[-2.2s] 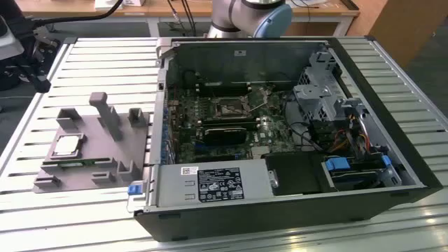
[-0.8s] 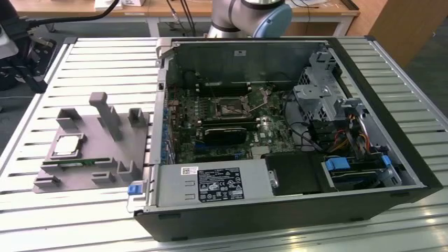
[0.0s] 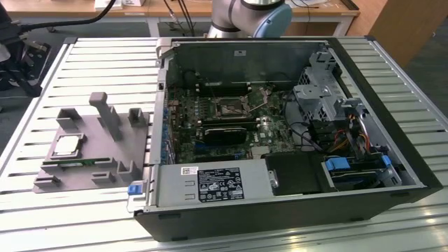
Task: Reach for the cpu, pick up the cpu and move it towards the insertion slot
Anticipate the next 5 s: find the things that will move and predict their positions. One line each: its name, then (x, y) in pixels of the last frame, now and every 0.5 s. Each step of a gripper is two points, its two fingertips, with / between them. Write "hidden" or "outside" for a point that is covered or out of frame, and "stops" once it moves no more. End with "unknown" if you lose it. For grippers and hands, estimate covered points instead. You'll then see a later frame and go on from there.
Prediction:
gripper: (37, 93)/(37, 93) (42, 98)/(34, 98) (47, 101)/(31, 102) (53, 104)/(23, 106) (54, 108)/(19, 110) (54, 111)/(19, 113) (55, 114)/(21, 116) (58, 117)/(24, 119) (60, 120)/(27, 122) (62, 123)/(29, 125) (64, 126)/(32, 128)

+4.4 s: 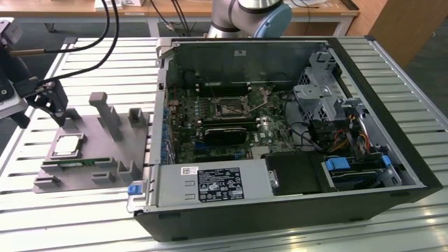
gripper: (62, 122)/(29, 125) (64, 125)/(32, 128) (65, 128)/(33, 130) (67, 130)/(36, 132) (69, 133)/(38, 135) (71, 136)/(41, 137) (72, 137)/(42, 139) (74, 140)/(45, 141) (76, 141)/(47, 142) (77, 141)/(49, 142) (79, 142)/(50, 143)

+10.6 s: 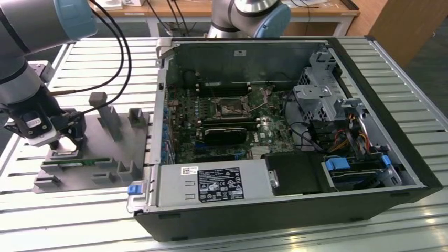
silver square CPU: (66, 145) (65, 143) (64, 142) (62, 140) (61, 139) (61, 138) (60, 137) (58, 136) (57, 135) stops
gripper: (79, 145)/(59, 146) (79, 144)/(58, 145) (77, 142)/(56, 144) (76, 141)/(55, 142) (76, 140)/(54, 142) (75, 139)/(54, 141) (74, 138)/(52, 139) (73, 137)/(51, 139) stops

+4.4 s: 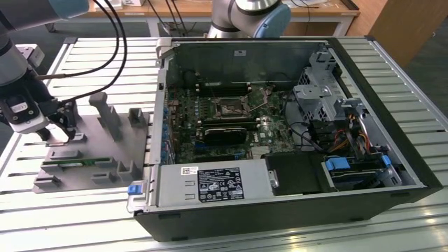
silver square CPU: (57, 134) (56, 134) (55, 133) (54, 132) (53, 130) (52, 129) (51, 127) (49, 125) (48, 123) (46, 121) (44, 119)
gripper: (72, 136)/(50, 137) (71, 135)/(50, 137) (71, 135)/(49, 136) (70, 133)/(48, 135) (69, 131)/(46, 133) (67, 130)/(45, 132) (66, 128)/(44, 130) (65, 126)/(42, 128) (63, 124)/(40, 126) (62, 122)/(38, 123) (60, 119)/(36, 121)

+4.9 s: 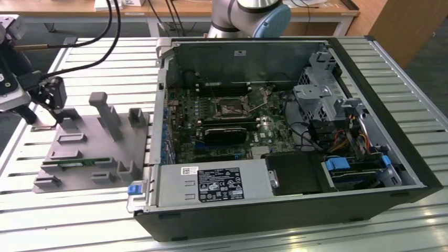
silver square CPU: (45, 120) (43, 117) (41, 114) (39, 112) (36, 109) (34, 106) (32, 102) (29, 99) (27, 96) (24, 93) (22, 90)
gripper: (60, 120)/(37, 121) (58, 117)/(35, 119) (57, 114)/(32, 116) (55, 112)/(30, 113) (53, 109)/(28, 110) (51, 106)/(26, 107) (49, 103)/(24, 104) (47, 100)/(21, 101) (45, 97)/(19, 98) (42, 93)/(16, 95) (40, 90)/(13, 91)

